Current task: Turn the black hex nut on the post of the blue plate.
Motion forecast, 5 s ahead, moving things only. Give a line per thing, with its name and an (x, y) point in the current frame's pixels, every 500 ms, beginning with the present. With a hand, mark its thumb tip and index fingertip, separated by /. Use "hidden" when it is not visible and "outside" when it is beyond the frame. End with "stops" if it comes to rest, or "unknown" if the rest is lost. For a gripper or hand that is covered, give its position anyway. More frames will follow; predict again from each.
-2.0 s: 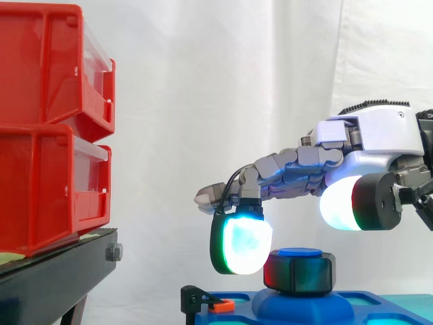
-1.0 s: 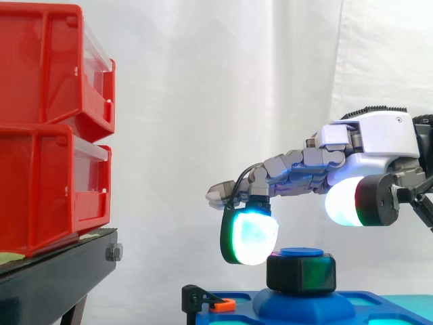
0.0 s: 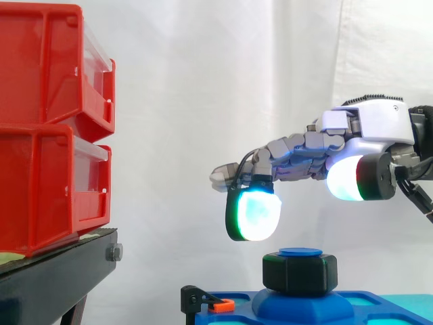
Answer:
five-fingered robot hand: (334, 183)/(260, 235) (322, 200)/(247, 251) (310, 217)/(234, 268) (298, 234)/(221, 284) (299, 235)/(221, 285) (305, 228)/(227, 279) (315, 232)/(236, 278) (325, 238)/(246, 279) (320, 224)/(245, 265) (313, 201)/(245, 243) (315, 193)/(244, 252)

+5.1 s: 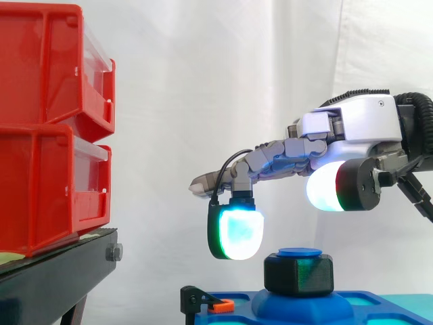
five-fingered robot hand: (315, 192)/(244, 254) (303, 185)/(229, 256) (299, 183)/(222, 257) (303, 189)/(227, 261) (310, 198)/(234, 267) (317, 207)/(242, 273) (323, 206)/(249, 270) (329, 204)/(257, 266) (333, 202)/(263, 263) (330, 188)/(253, 256) (328, 175)/(243, 250)

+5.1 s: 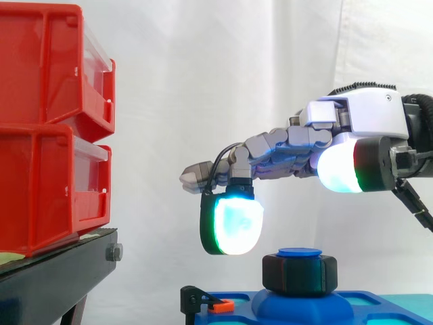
five-fingered robot hand: (327, 171)/(240, 248) (327, 187)/(244, 258) (327, 199)/(246, 265) (332, 201)/(250, 264) (341, 205)/(257, 264) (341, 197)/(267, 258) (337, 176)/(258, 235) (349, 181)/(254, 233) (357, 192)/(248, 234) (347, 230)/(236, 244) (337, 268)/(223, 254)

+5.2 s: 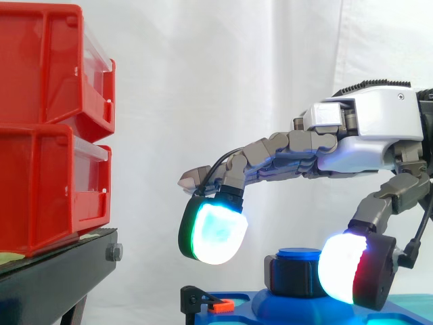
five-fingered robot hand: (333, 283)/(219, 258) (341, 310)/(232, 283) (334, 299)/(239, 278) (329, 295)/(237, 276) (324, 298)/(245, 280) (320, 296)/(244, 278) (319, 297)/(244, 279) (321, 304)/(250, 290) (320, 301)/(251, 291) (322, 301)/(249, 291) (325, 301)/(245, 289)

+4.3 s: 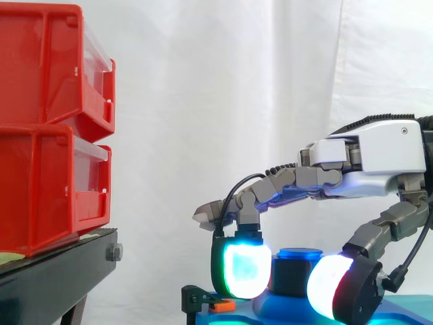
five-fingered robot hand: (321, 301)/(251, 292) (324, 301)/(247, 290) (327, 301)/(242, 288) (323, 240)/(236, 238) (363, 195)/(274, 205) (415, 165)/(322, 190) (432, 149)/(332, 179) (432, 143)/(322, 173) (431, 142)/(322, 172) (431, 142)/(327, 173) (431, 142)/(327, 173)

